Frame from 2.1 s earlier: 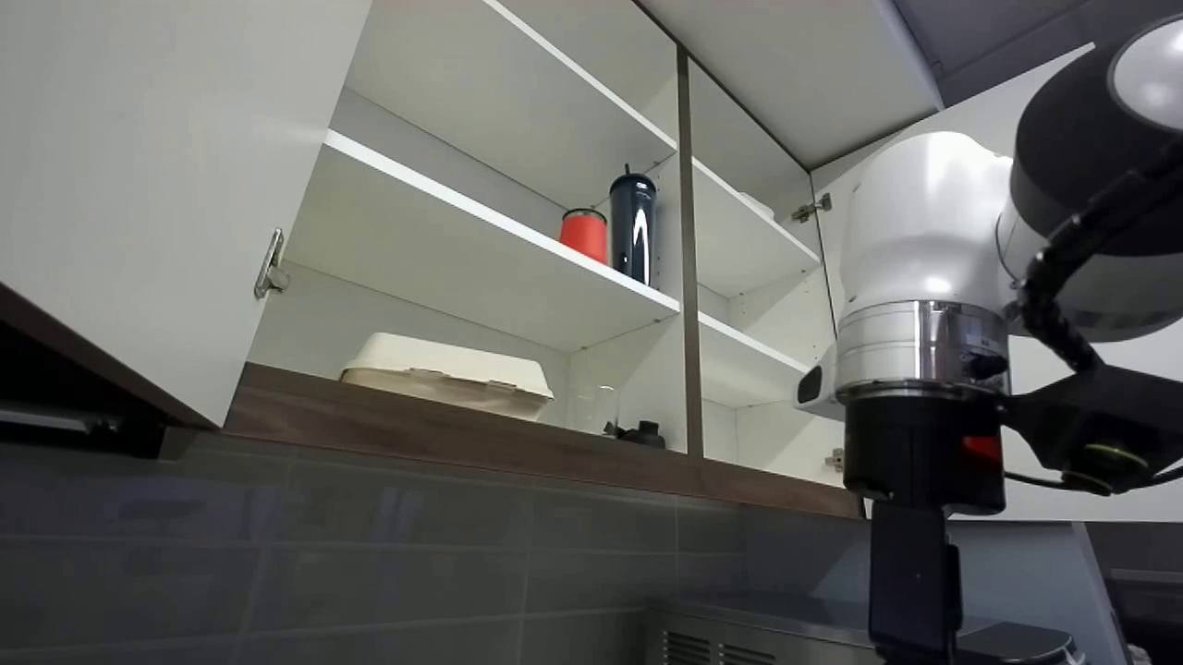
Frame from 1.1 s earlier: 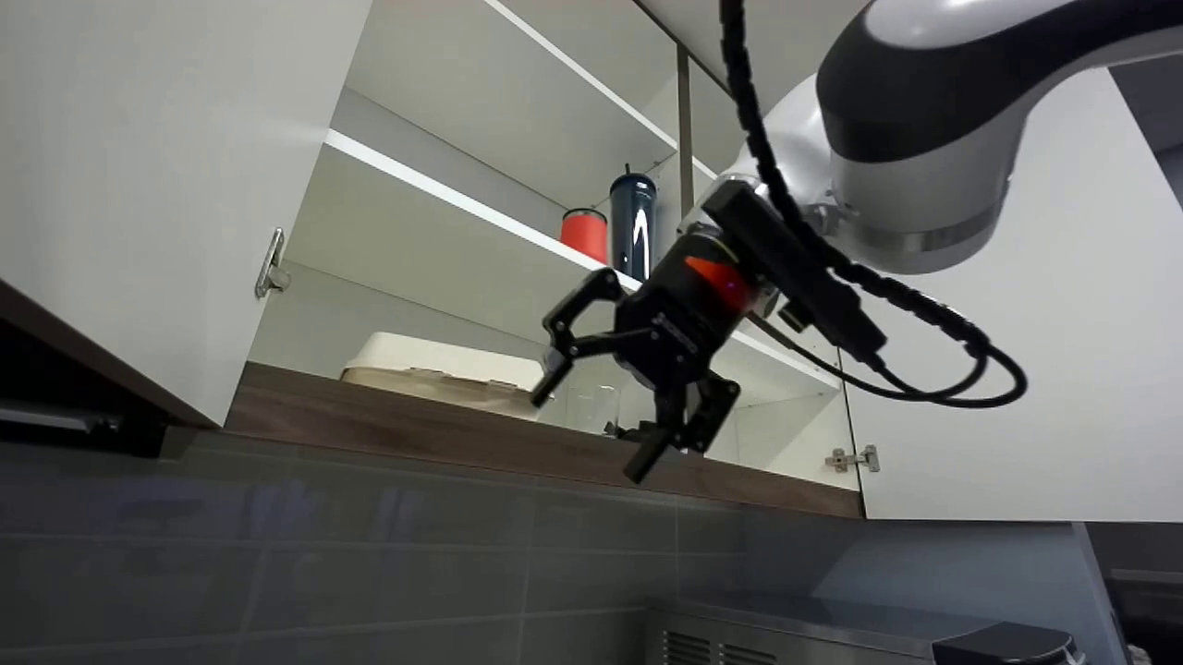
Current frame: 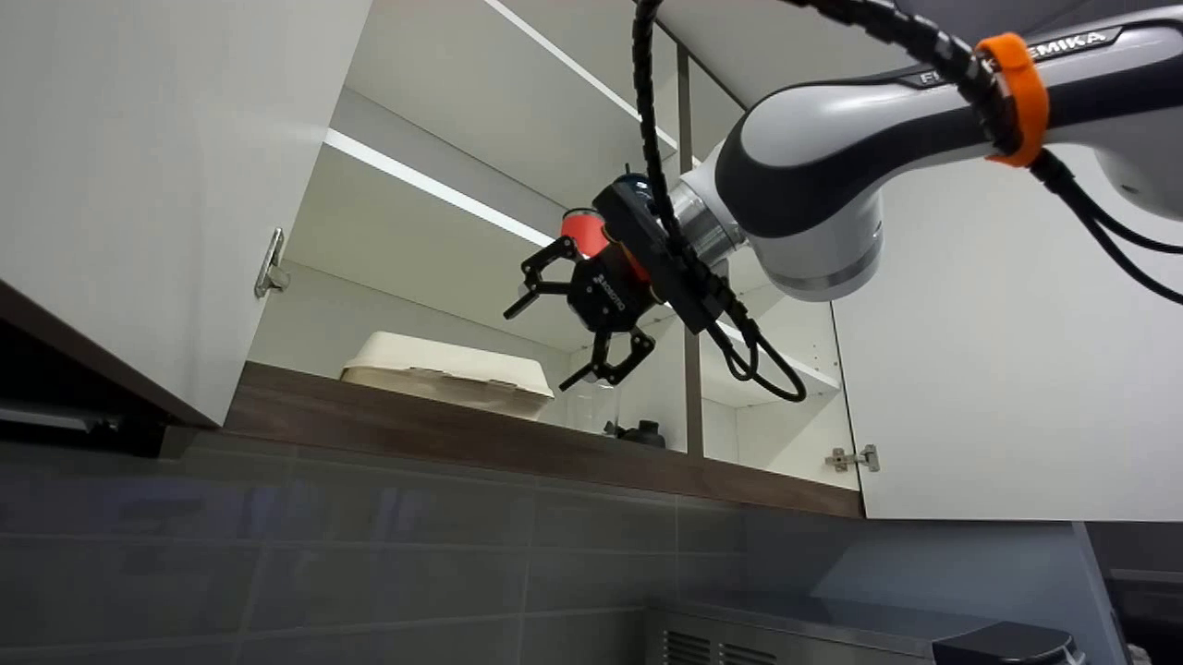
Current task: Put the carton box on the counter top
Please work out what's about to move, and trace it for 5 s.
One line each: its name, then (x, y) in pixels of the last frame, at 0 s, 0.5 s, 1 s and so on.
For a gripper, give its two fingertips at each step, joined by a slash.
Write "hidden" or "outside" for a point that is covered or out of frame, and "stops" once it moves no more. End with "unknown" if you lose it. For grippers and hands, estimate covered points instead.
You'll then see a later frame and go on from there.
gripper: (559, 385)/(508, 320) (567, 388)/(521, 327) (554, 386)/(508, 329) (560, 396)/(511, 345) (558, 397)/(508, 347) (558, 407)/(506, 359) (550, 414)/(503, 364) (542, 415)/(501, 365) (535, 402)/(501, 350) (526, 415)/(492, 363) (512, 406)/(491, 370)

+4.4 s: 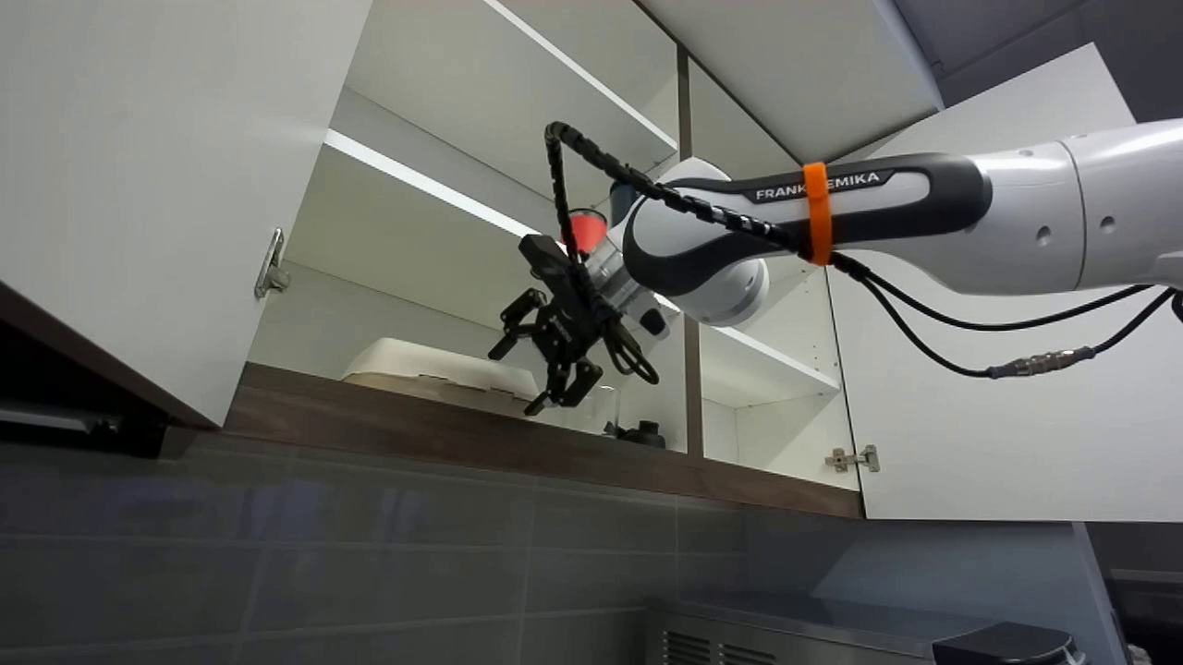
beige clamshell carton box: (444, 386) (445, 385) (458, 378) (471, 373) (473, 370) (475, 368) (473, 369) (478, 368) (488, 369) (496, 374) (497, 379)
gripper: (527, 412)/(493, 360) (514, 410)/(490, 370) (509, 384)/(498, 361) (514, 357)/(514, 356) (517, 355)/(517, 355) (515, 350)/(514, 349) (519, 368)/(512, 338) (526, 371)/(517, 324) (553, 368)/(534, 323) (559, 386)/(532, 343) (569, 380)/(528, 342)

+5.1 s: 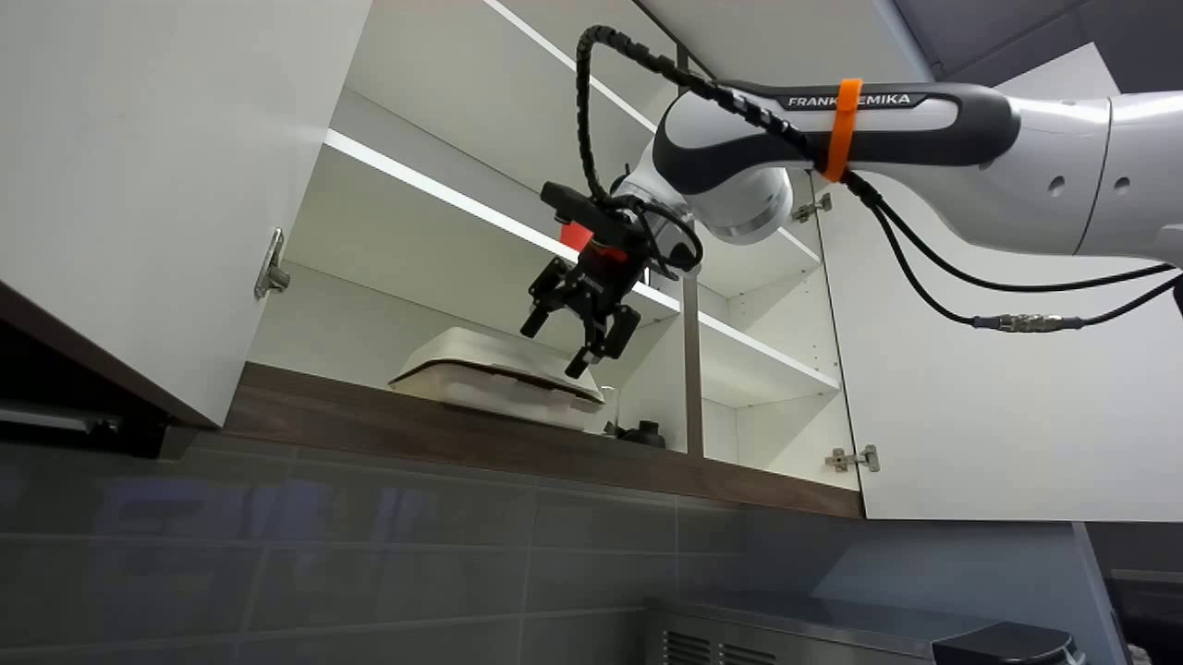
beige clamshell carton box: (497, 381) (497, 381) (497, 381) (497, 381) (494, 381) (487, 381) (480, 381) (476, 382) (473, 381) (469, 376) (464, 371)
gripper: (569, 376)/(528, 338) (584, 375)/(545, 335) (608, 373)/(565, 332) (617, 393)/(567, 352) (610, 414)/(558, 371) (597, 414)/(550, 366) (586, 413)/(545, 363) (584, 424)/(542, 373) (581, 427)/(538, 376) (564, 416)/(537, 379) (558, 407)/(535, 373)

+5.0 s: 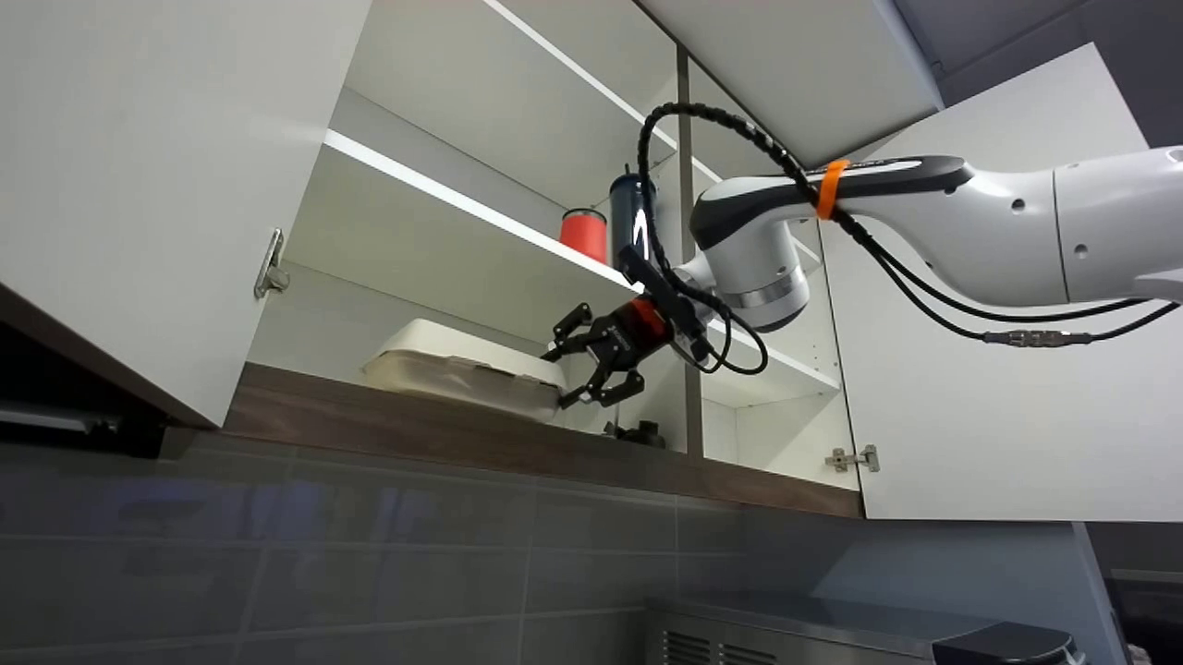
beige clamshell carton box: (464, 371) (491, 353) (518, 334) (558, 382) (606, 474) (632, 538) (649, 592) (684, 648) hidden hidden hidden
gripper: (558, 407)/(535, 373) (563, 387)/(544, 353) (598, 373)/(575, 334) (666, 392)/(638, 349) (718, 480)/(681, 435) (742, 532)/(702, 486) (749, 546)/(707, 500) outside/(753, 628) outside outside outside

